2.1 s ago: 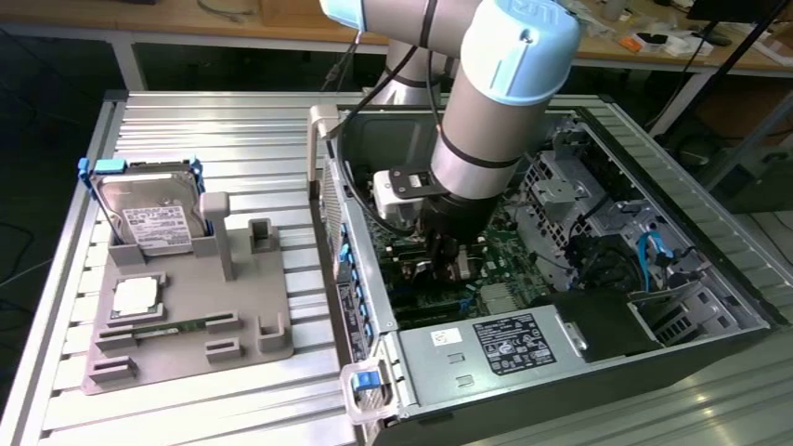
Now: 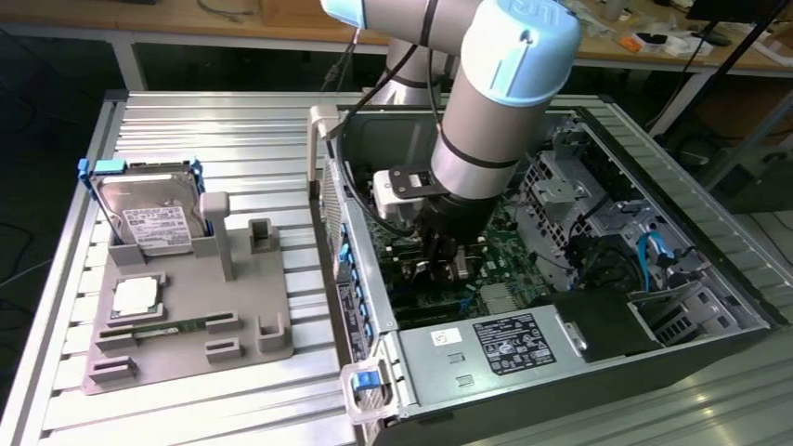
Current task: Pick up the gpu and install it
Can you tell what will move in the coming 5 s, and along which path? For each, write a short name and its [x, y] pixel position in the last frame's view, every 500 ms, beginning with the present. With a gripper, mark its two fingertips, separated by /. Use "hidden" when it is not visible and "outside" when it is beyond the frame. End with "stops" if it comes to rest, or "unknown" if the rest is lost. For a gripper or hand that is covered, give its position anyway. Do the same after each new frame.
gripper: [427, 265]/[432, 281] [430, 259]/[435, 275] [432, 253]/[437, 269] [433, 249]/[439, 265] [434, 249]/[439, 263] [436, 256]/[436, 256] [436, 256]/[436, 256] [436, 256]/[436, 256] [434, 256]/[434, 256] [418, 258]/[418, 258] [407, 260]/[407, 260]

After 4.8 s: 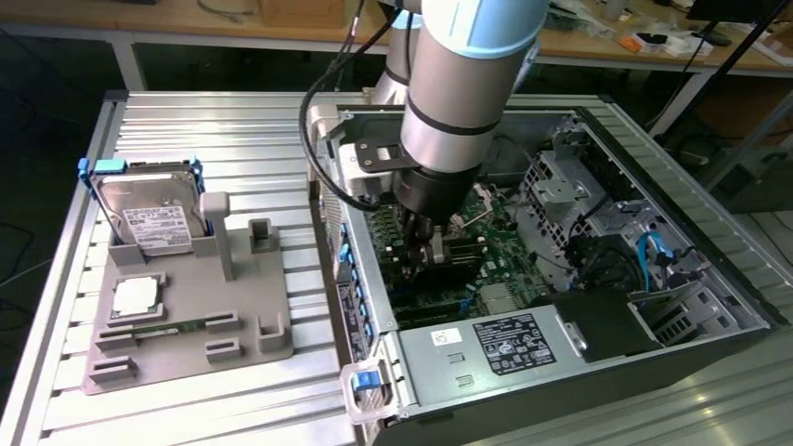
gripper: [411, 259]/[411, 259] [401, 260]/[401, 261] [401, 260]/[401, 261] [401, 260]/[401, 261] [400, 260]/[400, 261] [398, 258]/[398, 259] [397, 255]/[397, 255] [392, 252]/[392, 252] [383, 249]/[384, 250] [380, 249]/[380, 249] [372, 251]/[372, 252]

